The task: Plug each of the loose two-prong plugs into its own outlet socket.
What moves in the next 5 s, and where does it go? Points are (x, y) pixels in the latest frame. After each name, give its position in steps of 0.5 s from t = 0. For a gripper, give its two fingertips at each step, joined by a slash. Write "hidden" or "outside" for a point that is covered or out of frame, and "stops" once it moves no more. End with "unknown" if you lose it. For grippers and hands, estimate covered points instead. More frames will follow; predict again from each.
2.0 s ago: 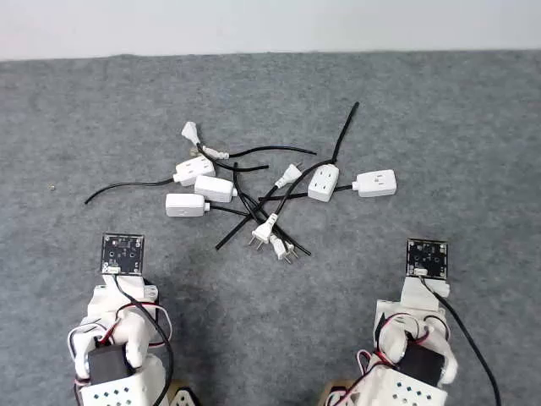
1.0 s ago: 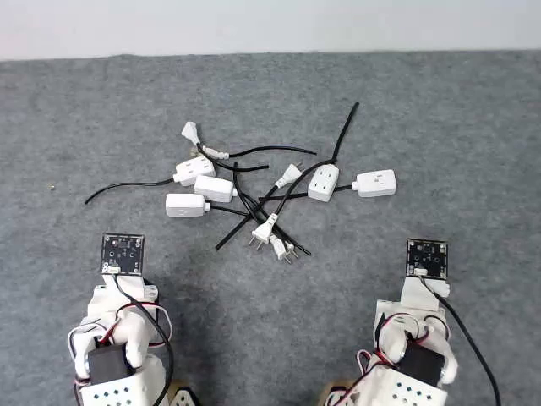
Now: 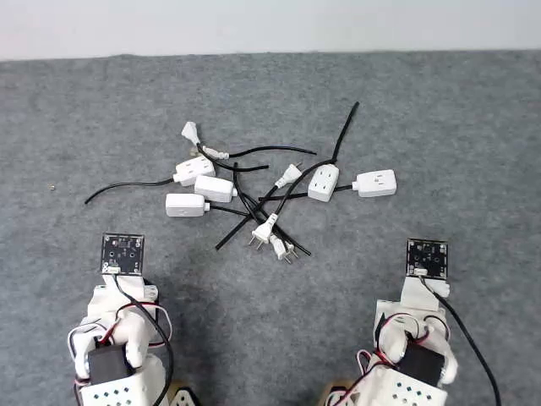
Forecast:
white outlet socket with black cord: (188, 206) (188, 206) (188, 206) (188, 206) (188, 206) (187, 206) (180, 206) (168, 206) (162, 206) (154, 206) (181, 211)
left gripper: (135, 283)/(141, 283) (135, 283)/(141, 283) (118, 254)/(126, 252) (113, 230)/(126, 226) (151, 226)/(180, 216) (169, 218)/(196, 198) (165, 218)/(185, 195) (155, 217)/(173, 195) (150, 217)/(167, 195) (142, 217)/(158, 195) (169, 217)/(190, 202)
right gripper: (411, 289)/(405, 288) (402, 287)/(396, 286) (415, 261)/(408, 260) (420, 241)/(412, 239) (401, 243)/(392, 243) (398, 247)/(389, 247) (394, 247)/(384, 248) (388, 249)/(378, 251) (379, 252)/(369, 254) stops

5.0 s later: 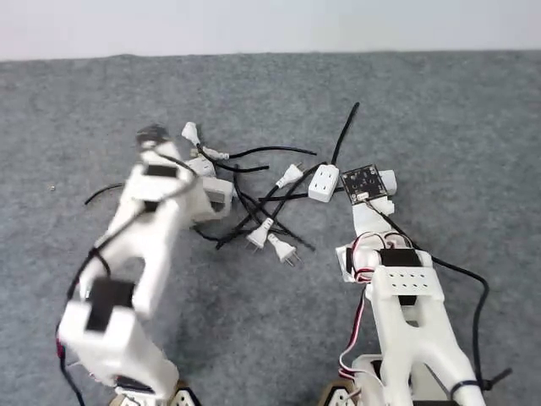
white outlet socket with black cord: (181, 211) (221, 235) (211, 218) (209, 222) (210, 233) (211, 235) (202, 230) (191, 222) (190, 219) (188, 216) (208, 243)
white two-prong plug with curved black cord: (261, 233) (292, 252) (291, 255) stops
white two-prong plug with black cord: (282, 249) (310, 261) stops
left gripper: (169, 217)/(190, 202) (209, 239)/(232, 228) (197, 219)/(222, 211) (196, 223)/(235, 217) (197, 234)/(256, 232) (215, 236)/(253, 237) (199, 232)/(232, 228) (173, 227)/(207, 217) (173, 222)/(202, 211) (172, 218)/(197, 205) (194, 242)/(218, 235)

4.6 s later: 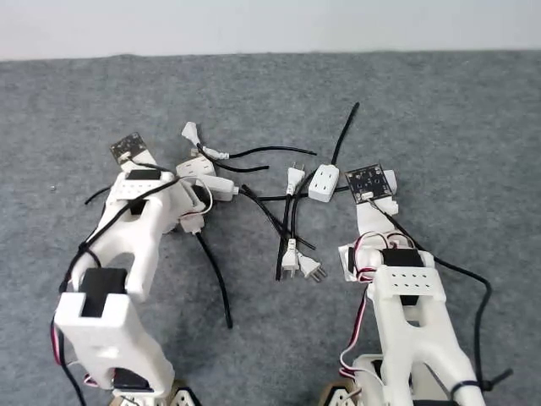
white outlet socket with black cord: (188, 216) (213, 250) (233, 278) (229, 274) stops
left gripper: (172, 217)/(196, 204) (199, 248)/(224, 243) (220, 273)/(248, 276) (214, 272)/(259, 283) (175, 260)/(238, 261) (145, 258)/(202, 249) stops
right gripper: (378, 253)/(369, 255) (378, 253)/(369, 255) (378, 253)/(369, 255) (378, 253)/(369, 255) (365, 250)/(355, 251) (322, 248)/(308, 252) (306, 253)/(288, 257) (301, 255)/(281, 260) (311, 250)/(289, 254) (317, 249)/(292, 253) (314, 253)/(287, 258)

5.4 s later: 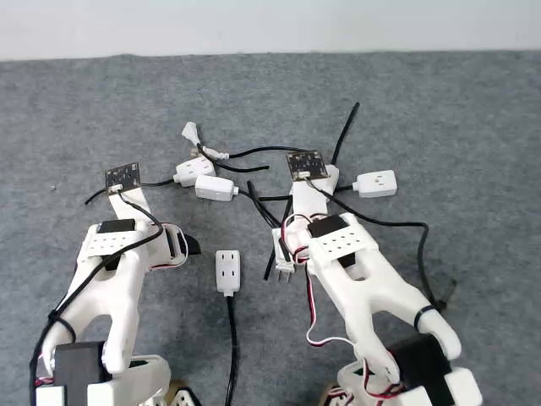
white two-prong plug with curved black cord: (287, 258) (285, 257) (279, 255) (255, 251) (231, 247) (231, 255) (257, 253) (239, 254) (235, 254) (230, 258) (226, 261)
left gripper: (146, 260)/(200, 250) (146, 260)/(200, 248) (148, 259)/(199, 251) (155, 256)/(194, 264) (162, 253)/(189, 277) (169, 273)/(191, 298) (149, 267)/(172, 272) (146, 267)/(168, 265) stops
right gripper: (309, 252)/(283, 256) (300, 251)/(277, 254) (288, 250)/(272, 252) (264, 246)/(249, 253) (240, 243)/(226, 254) (238, 250)/(225, 262) (265, 249)/(249, 256) (247, 250)/(232, 258) (242, 249)/(228, 259) (237, 252)/(224, 263) (233, 254)/(222, 267)

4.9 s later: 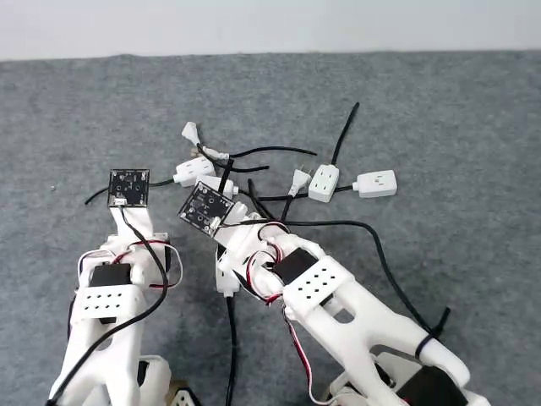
white two-prong plug with curved black cord: (227, 262) (222, 259) (224, 258) (223, 260) (220, 260) (218, 260) (219, 259) (222, 256) (229, 251) (235, 245) (229, 236)
left gripper: (145, 266)/(167, 264) (145, 266)/(167, 264) (145, 266)/(167, 264) (145, 266)/(167, 264) (143, 265)/(166, 262) (141, 265)/(164, 261) (140, 265)/(163, 261) (140, 265)/(163, 260) (139, 265)/(162, 260) (138, 265)/(161, 260) (129, 261)/(152, 252)
right gripper: (234, 255)/(222, 267) (229, 252)/(221, 267) (231, 251)/(221, 265) (229, 253)/(220, 267) (226, 252)/(219, 267) (224, 252)/(218, 267) (225, 251)/(218, 267) (228, 249)/(221, 263) (235, 244)/(226, 258) (242, 239)/(231, 252) (237, 230)/(223, 240)

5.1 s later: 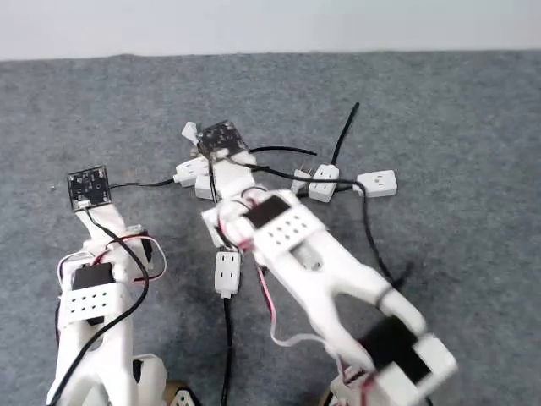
white outlet socket with black cord: (227, 275) (227, 275) (228, 278) (228, 281) (229, 284) (229, 285) (229, 285) (229, 286) (230, 288) (231, 290) (232, 292)
white two-prong plug with curved black cord: (227, 234) (224, 234) (226, 239) (229, 245) (232, 251) (234, 253) (235, 254) (236, 257) (235, 262) (234, 268) (233, 272)
left gripper: (127, 260)/(150, 250) (128, 255)/(152, 245) (135, 254)/(158, 253) (143, 254)/(165, 263) (151, 254)/(172, 273) (148, 258)/(168, 274) (142, 263)/(162, 274) (137, 267)/(156, 273) stops
right gripper: (236, 228)/(221, 238) (232, 229)/(216, 237) (234, 234)/(218, 242) (237, 239)/(222, 250) (239, 245)/(225, 257) (241, 247)/(227, 259) (242, 248)/(228, 260) (243, 251)/(229, 262) (242, 256)/(228, 267) (242, 262)/(227, 273) (241, 266)/(227, 277)

